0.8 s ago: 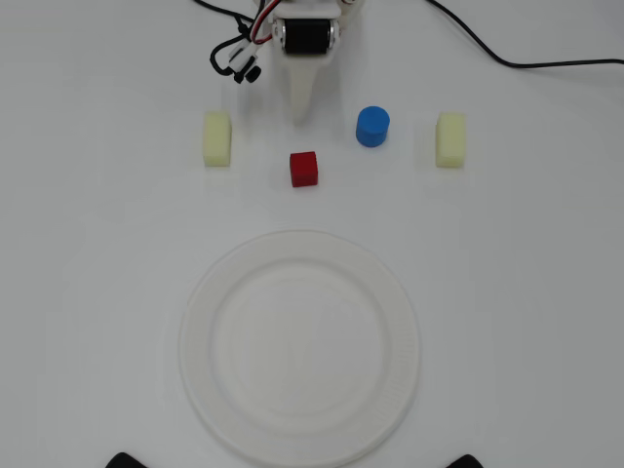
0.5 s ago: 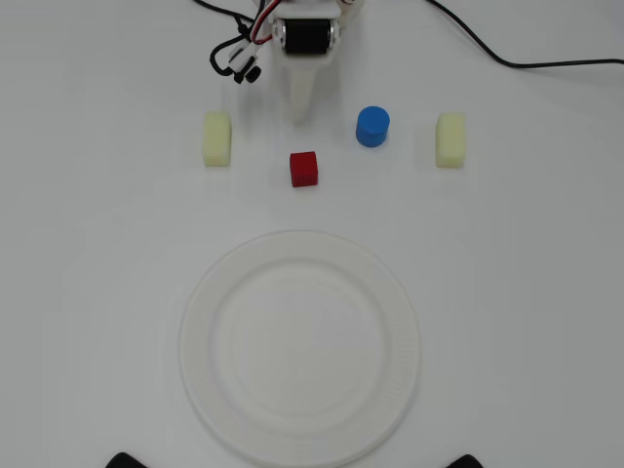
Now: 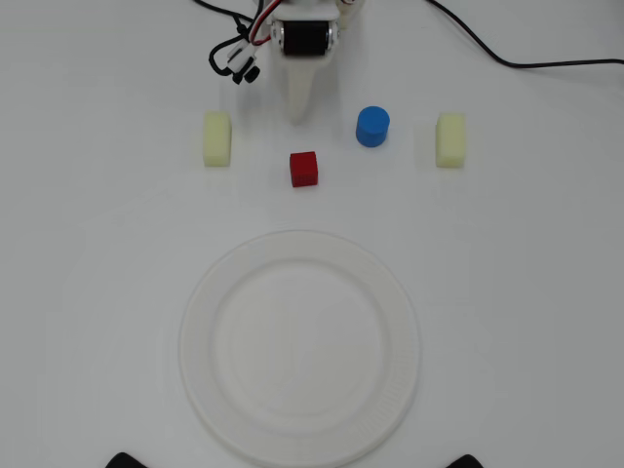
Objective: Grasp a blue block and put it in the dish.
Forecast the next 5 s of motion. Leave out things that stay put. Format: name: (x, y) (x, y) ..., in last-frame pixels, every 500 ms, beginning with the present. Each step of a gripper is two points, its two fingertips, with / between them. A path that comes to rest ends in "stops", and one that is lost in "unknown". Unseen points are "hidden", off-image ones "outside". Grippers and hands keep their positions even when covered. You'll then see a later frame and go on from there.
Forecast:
blue cylindrical block: (372, 127) (372, 127) (372, 127) (373, 129) (374, 132) (374, 132) (311, 157) (288, 212) (279, 273) (275, 286) (275, 287)
gripper: (298, 98)/(298, 98) (323, 75)/(330, 101) (371, 89)/(396, 136) (358, 108)/(377, 148) (366, 112)/(381, 143) (375, 121)/(380, 130) (301, 156)/(304, 160) (285, 248)/(284, 257) (285, 270)/(284, 281) (289, 256)/(288, 309) (295, 176)/(304, 250)

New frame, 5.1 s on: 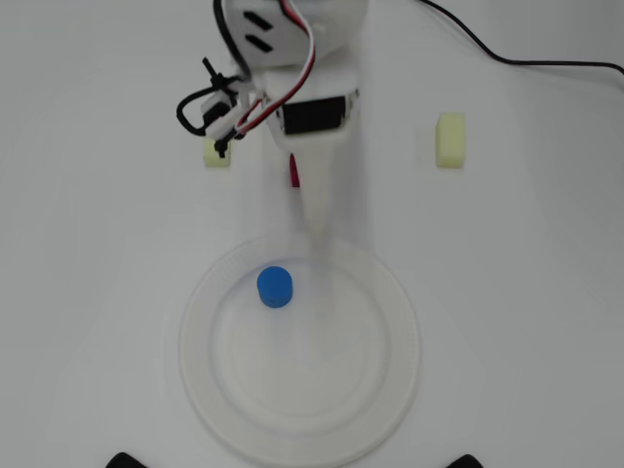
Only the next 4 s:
gripper: (301, 150)/(314, 226) (305, 77)/(324, 144) (295, 83)/(306, 127) (298, 107)/(302, 124) (305, 100)/(305, 100) stops

